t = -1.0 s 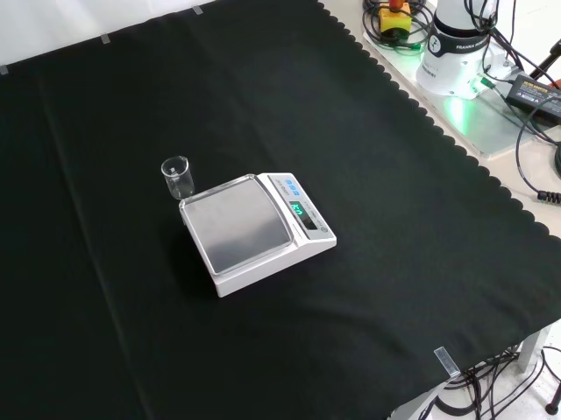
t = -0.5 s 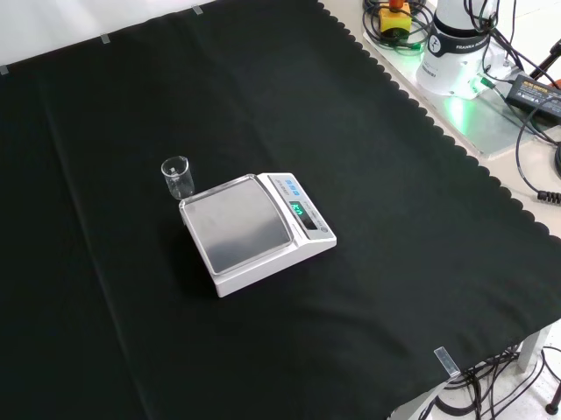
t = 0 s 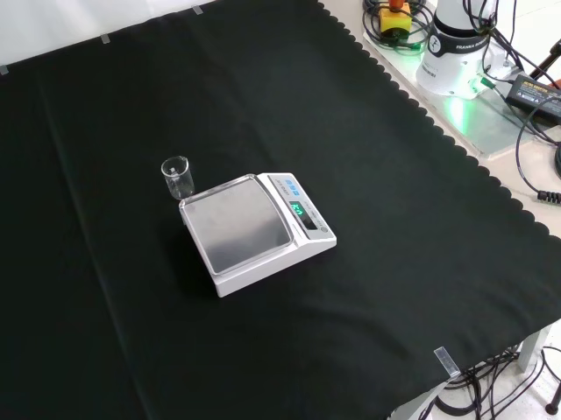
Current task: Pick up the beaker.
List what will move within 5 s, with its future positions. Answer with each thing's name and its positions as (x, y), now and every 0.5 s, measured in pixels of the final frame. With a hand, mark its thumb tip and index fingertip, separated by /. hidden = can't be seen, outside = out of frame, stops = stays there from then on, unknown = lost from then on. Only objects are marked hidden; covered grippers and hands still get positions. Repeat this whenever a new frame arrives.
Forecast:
white five-fingered robot hand: outside outside (251, 10)/(174, 0) (239, 16)/(161, 0) (230, 48)/(152, 38) (227, 87)/(149, 75) (225, 125)/(147, 112) (222, 154)/(147, 142) (210, 158)/(139, 147) (199, 163)/(132, 152) (194, 169)/(131, 159)

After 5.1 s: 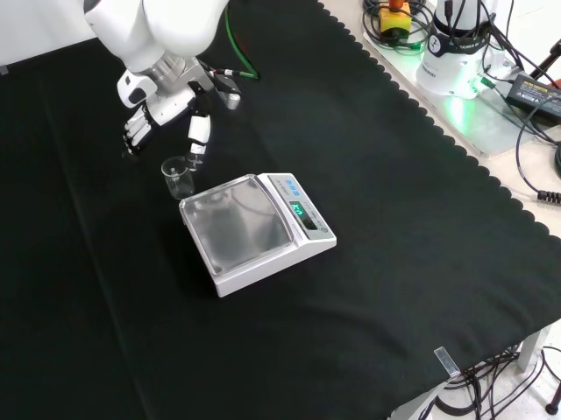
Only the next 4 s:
clear glass beaker: (178, 178) (178, 178) (178, 178) (179, 177) (184, 176) (190, 173) (190, 167) (190, 155) (188, 145)
white five-fingered robot hand: (193, 170)/(131, 160) (194, 182)/(133, 173) (198, 186)/(137, 179) (202, 189)/(144, 184) (207, 187)/(164, 184) (207, 183)/(172, 183) (207, 177)/(172, 176) (206, 166)/(171, 164) (203, 157)/(167, 153)

